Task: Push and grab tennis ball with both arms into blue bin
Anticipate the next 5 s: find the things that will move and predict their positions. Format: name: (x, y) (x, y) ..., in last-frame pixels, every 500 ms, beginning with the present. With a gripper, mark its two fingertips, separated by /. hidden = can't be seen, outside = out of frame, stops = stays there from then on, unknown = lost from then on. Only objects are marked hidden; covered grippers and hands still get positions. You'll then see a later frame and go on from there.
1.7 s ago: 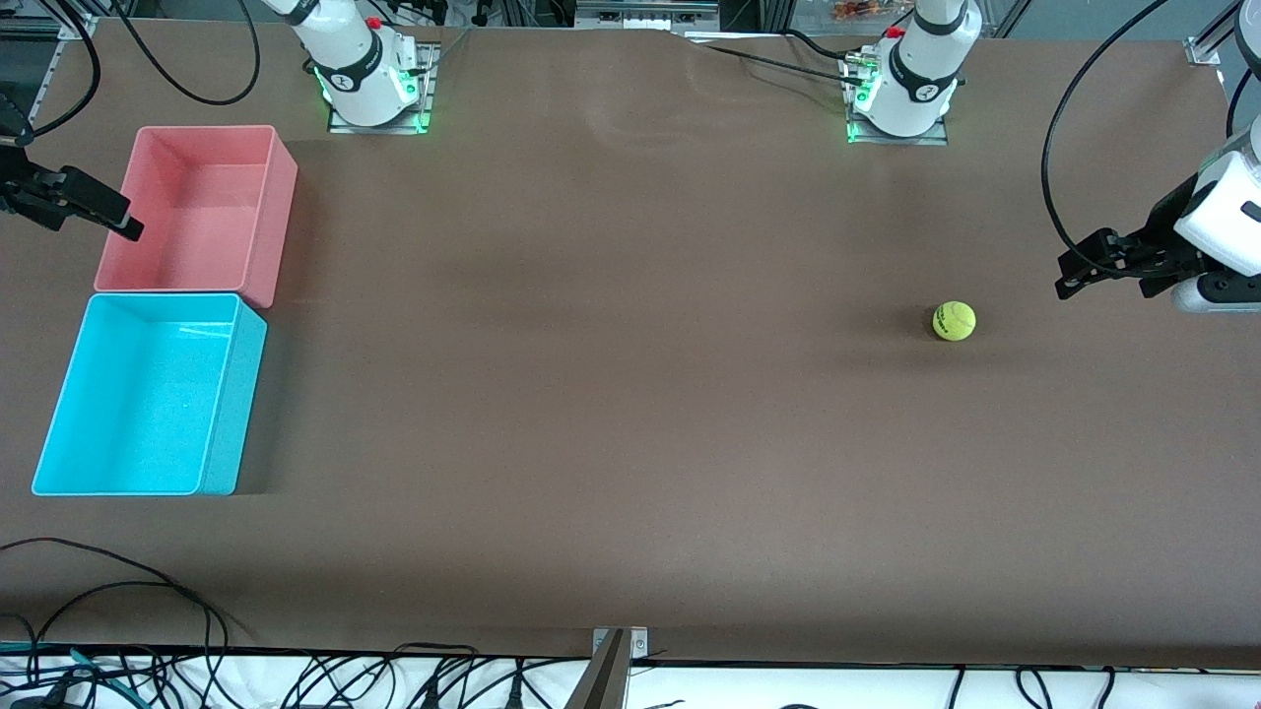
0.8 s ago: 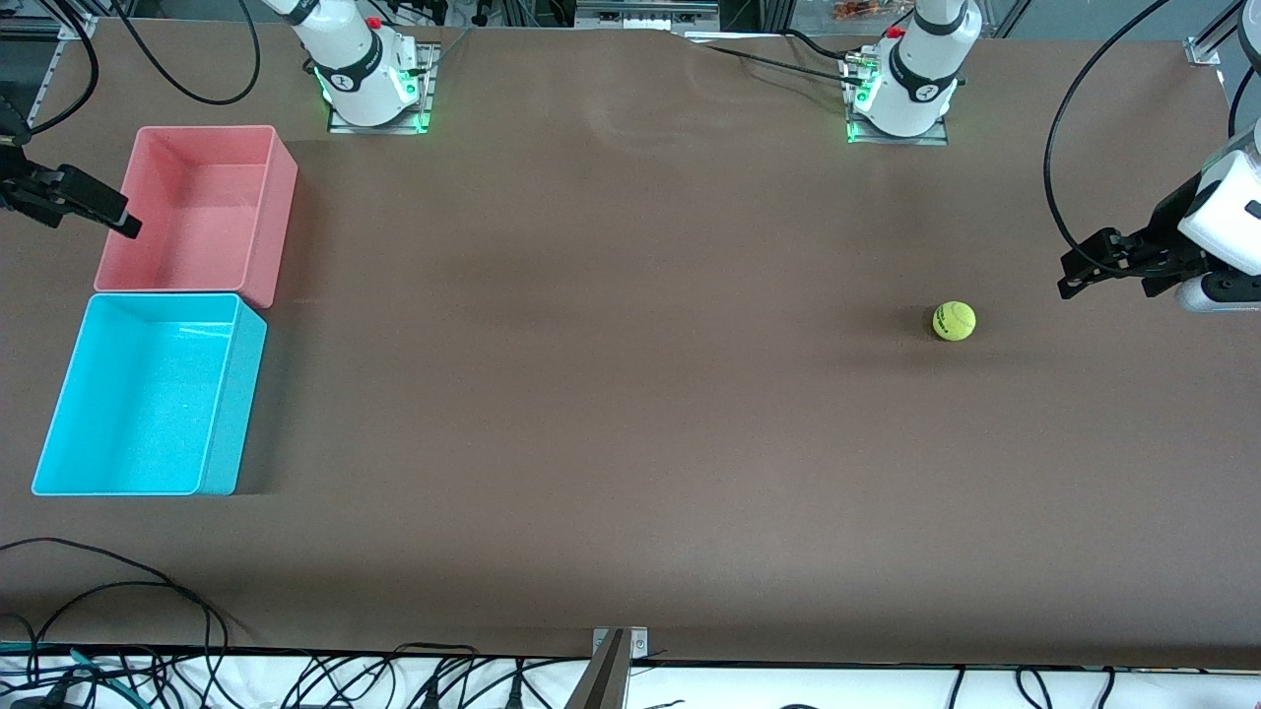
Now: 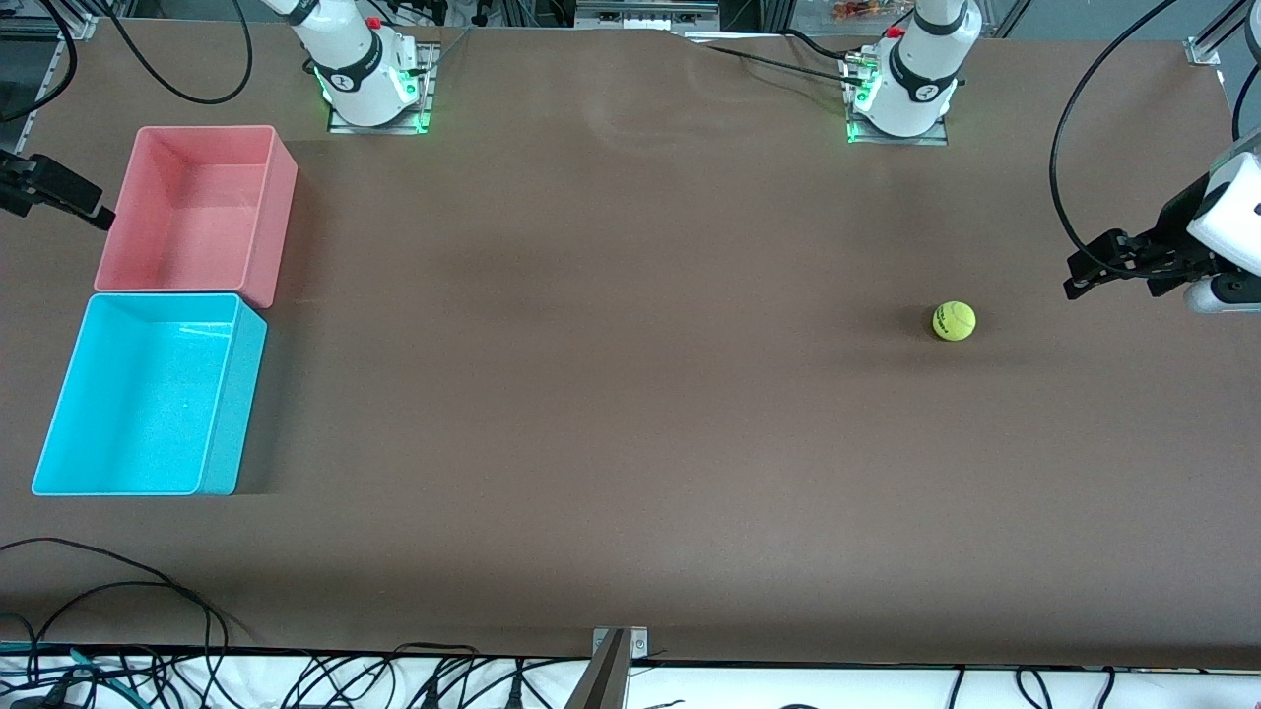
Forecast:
robot's left gripper: (1071, 290)/(1147, 288) (1073, 290)/(1149, 288) (1071, 290)/(1147, 288) (1069, 289)/(1144, 287) (1067, 287)/(1142, 285) (1068, 287)/(1134, 285) (1066, 286)/(1141, 284) (1066, 285)/(1141, 283) (1067, 286)/(1139, 284) (1072, 285)/(1128, 284) (1109, 289)/(1111, 290)
robot's right gripper: (31, 210)/(107, 222) (25, 210)/(105, 222) (27, 210)/(107, 222) (15, 198)/(96, 211) (33, 201)/(116, 211) (45, 203)/(127, 211) (45, 210)/(127, 219) (51, 214)/(131, 223) (64, 222)/(144, 231) stops

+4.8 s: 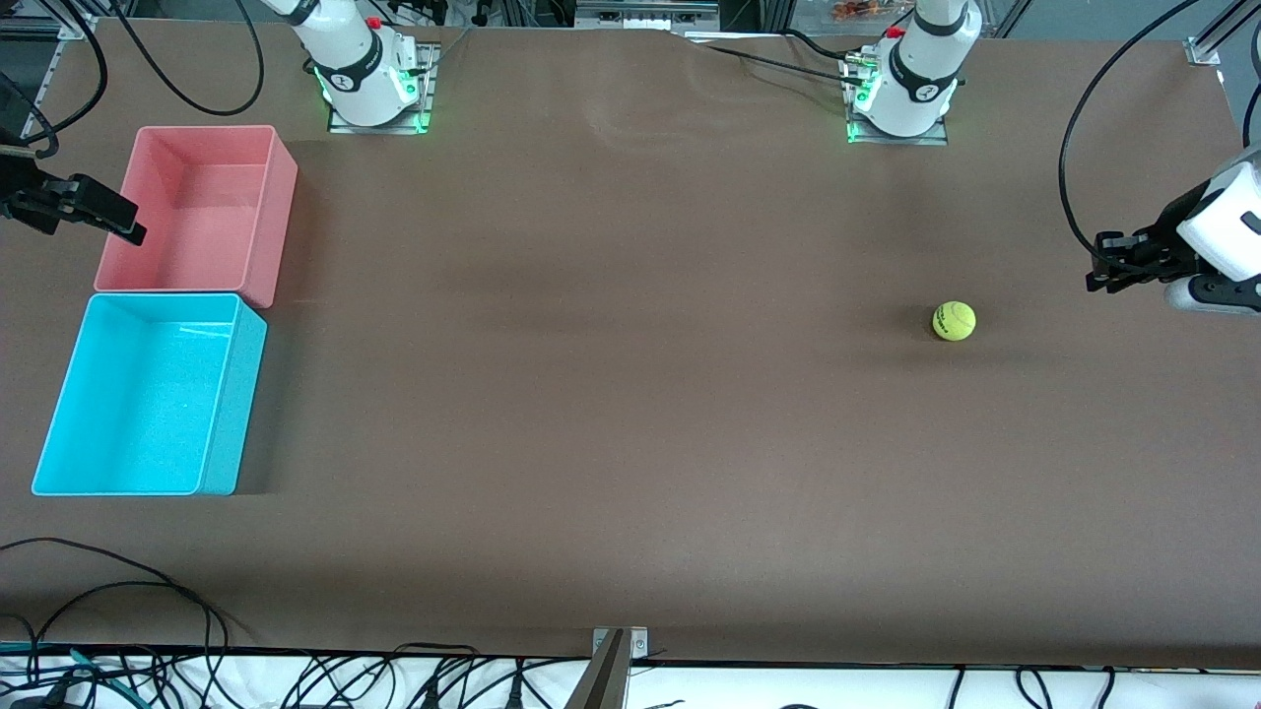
yellow tennis ball: (954, 321) (954, 321) (954, 321) (954, 321) (954, 321) (954, 321) (954, 321) (947, 320) (846, 311) (744, 300) (632, 275)
robot's left gripper: (1090, 282)/(1108, 284) (1125, 293)/(1126, 293) (1109, 293)/(1109, 294) (1099, 315)/(1099, 316) (1064, 331)/(1064, 331) (1056, 327)/(1056, 327) (1027, 321)/(1027, 321) (1022, 324)/(1022, 324) (918, 327)/(918, 327) (859, 316)/(859, 316) (975, 333)/(975, 333)

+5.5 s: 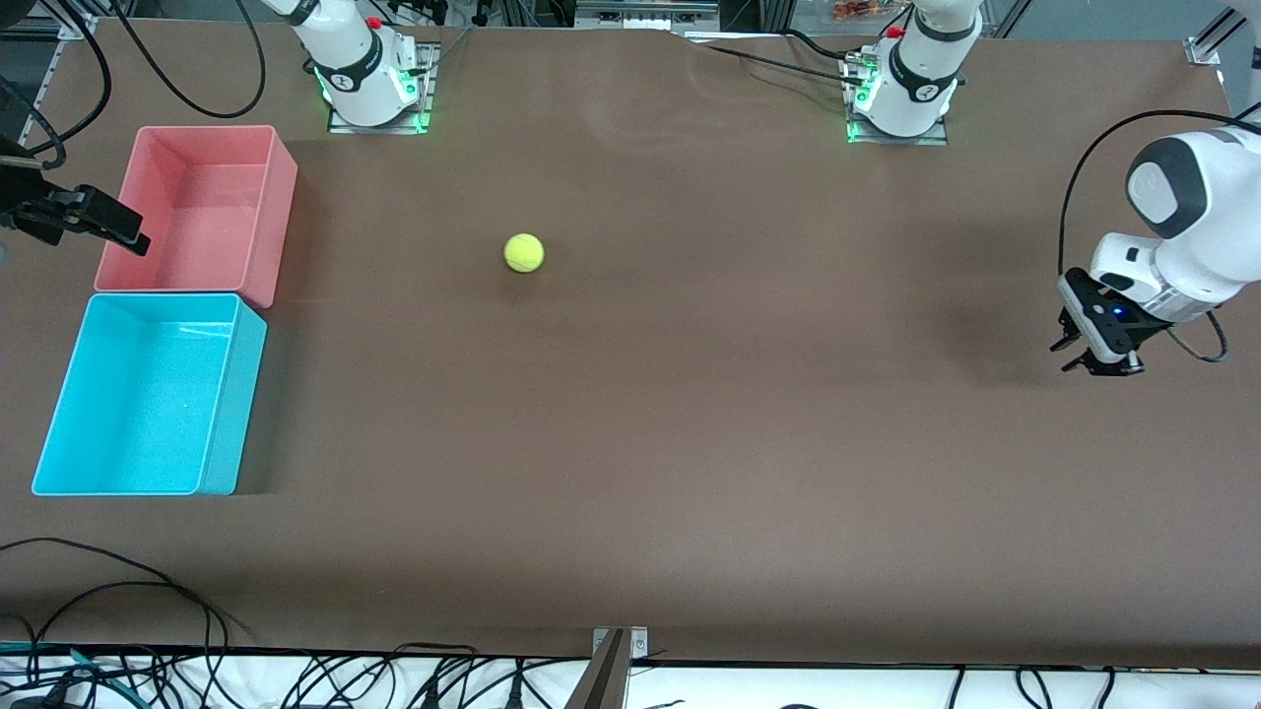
yellow tennis ball: (524, 252) (437, 229) (369, 211) (321, 201) (312, 197) (323, 194) stops
robot's left gripper: (1057, 351)/(1068, 368) (1097, 342)/(1143, 392) (1109, 343)/(1170, 385) (1091, 342)/(1162, 367) (1072, 305)/(1149, 321) (1032, 284)/(1110, 286) (1079, 290)/(1155, 287) (1068, 292)/(1143, 291) (1060, 292)/(1135, 291) (1065, 293)/(1140, 292) (1055, 285)/(1132, 286)
robot's right gripper: (61, 238)/(141, 247) (51, 225)/(132, 235) (76, 241)/(153, 249) (96, 256)/(171, 265) (101, 251)/(176, 259) (128, 244)/(199, 252) (200, 249)/(261, 255) (251, 212)/(306, 215) (290, 204)/(343, 205) (305, 199)/(355, 200) (297, 191)/(348, 192)

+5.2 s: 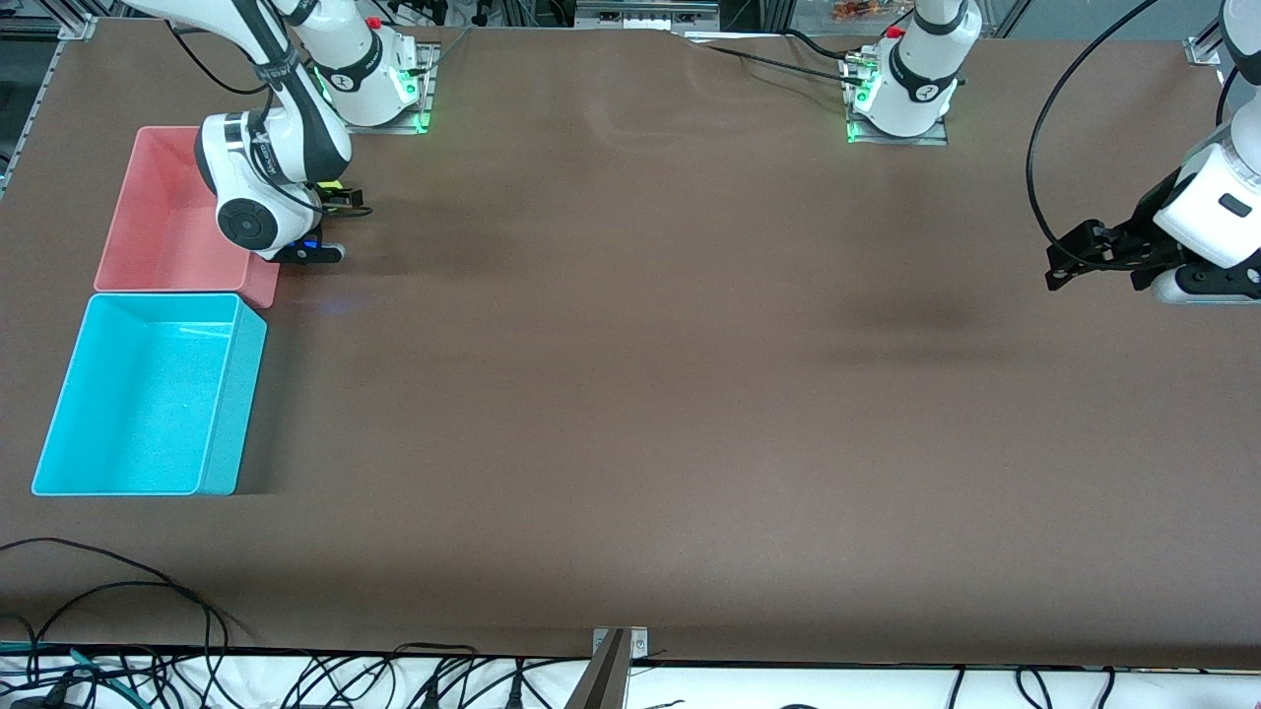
yellow tennis ball: (325, 193) (325, 193) hidden (315, 234) (294, 268) (194, 291) (172, 327) (195, 342) (208, 347) stops
robot's right gripper: (297, 192)/(347, 193) (297, 194)/(345, 195) (306, 195)/(340, 195) (286, 225)/(324, 226) (273, 269)/(314, 273) (166, 292)/(210, 299) (145, 327)/(187, 332) (180, 339)/(217, 344) (171, 340)/(226, 346) (127, 335)/(187, 339) (78, 337)/(148, 340)

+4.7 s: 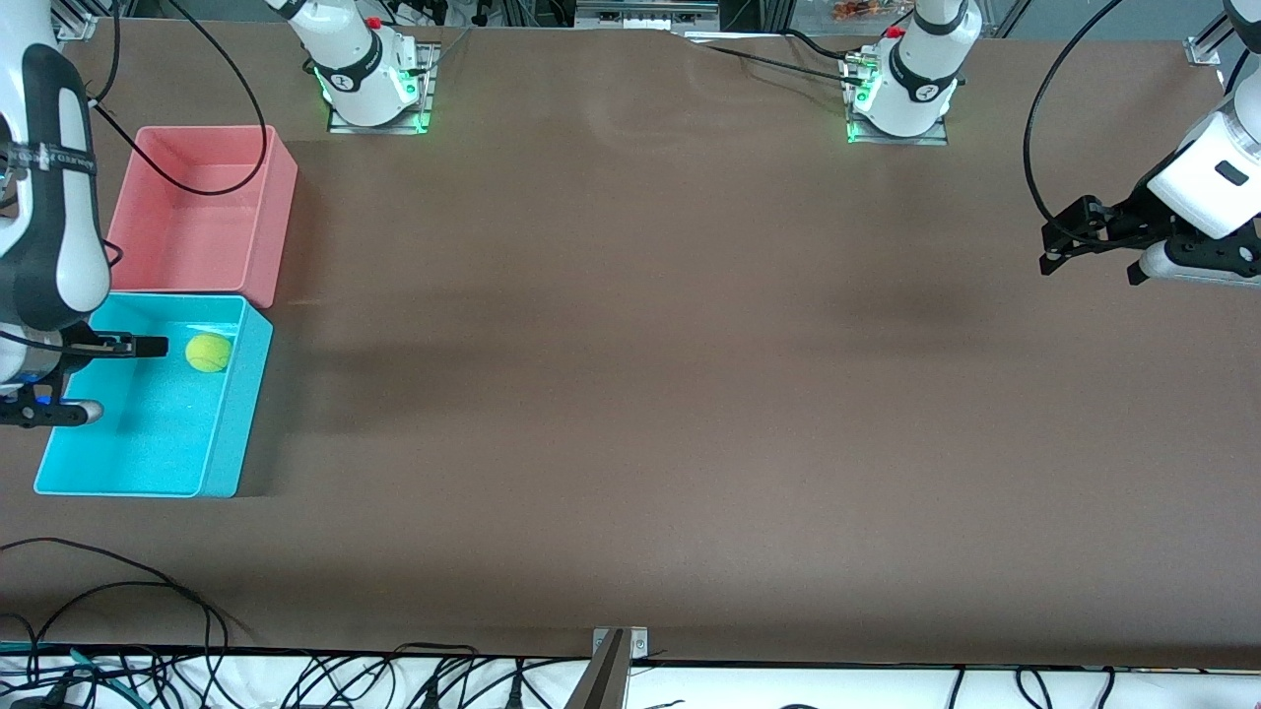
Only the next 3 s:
robot's right gripper: (99, 340)/(164, 344) (50, 324)/(122, 327) (24, 286)/(102, 285) (82, 274)/(158, 270) (111, 289)/(183, 285) (112, 287)/(183, 283) (84, 263)/(158, 271)

